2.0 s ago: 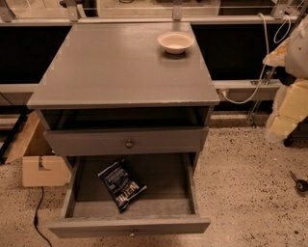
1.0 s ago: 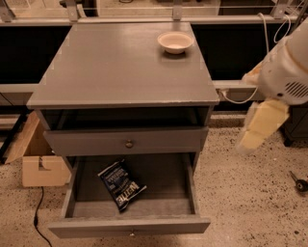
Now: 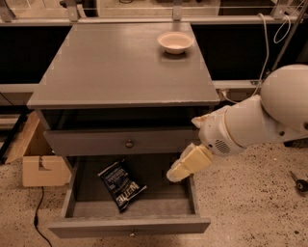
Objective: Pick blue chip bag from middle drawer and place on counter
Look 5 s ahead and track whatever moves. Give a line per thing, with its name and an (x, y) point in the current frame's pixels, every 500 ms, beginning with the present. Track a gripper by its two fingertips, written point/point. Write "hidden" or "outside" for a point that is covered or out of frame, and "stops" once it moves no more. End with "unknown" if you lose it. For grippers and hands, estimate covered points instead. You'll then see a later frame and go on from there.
robot gripper with yellow fingers: (170, 178)/(192, 121) (168, 184)/(190, 127) (165, 196)/(185, 142) (160, 208)/(177, 158) (156, 212)/(170, 164) (152, 212)/(166, 167) (150, 208)/(164, 167) (145, 200)/(161, 164) (138, 198)/(156, 165) (132, 200)/(149, 168) (125, 201)/(143, 171)

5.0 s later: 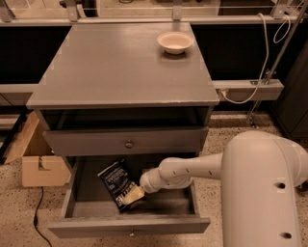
blue chip bag: (121, 185) (123, 185) (124, 185) (128, 184) (134, 185) (124, 189) (120, 186) (126, 174) (133, 147) (140, 113) (145, 89)
robot gripper with yellow fingers: (125, 201)/(143, 171) (127, 195)/(140, 175) (130, 189)/(136, 179) (135, 186)/(137, 182) (142, 187)/(144, 181) (136, 191)/(137, 185) (135, 189)/(136, 182) (141, 179)/(143, 171) (149, 152)/(150, 144) (157, 118)/(158, 110) (161, 93)/(162, 86)

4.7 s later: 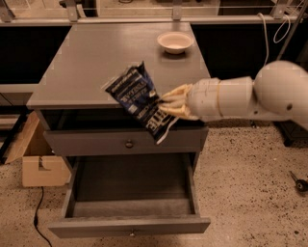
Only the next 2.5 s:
blue chip bag: (142, 101) (147, 83) (151, 64) (154, 53) (151, 58) (145, 61)
robot gripper with yellow fingers: (159, 107)/(161, 98) (161, 87)/(163, 80) (163, 66)/(165, 62) (163, 54)/(165, 51) (156, 56)/(159, 53) (150, 58)/(153, 55)

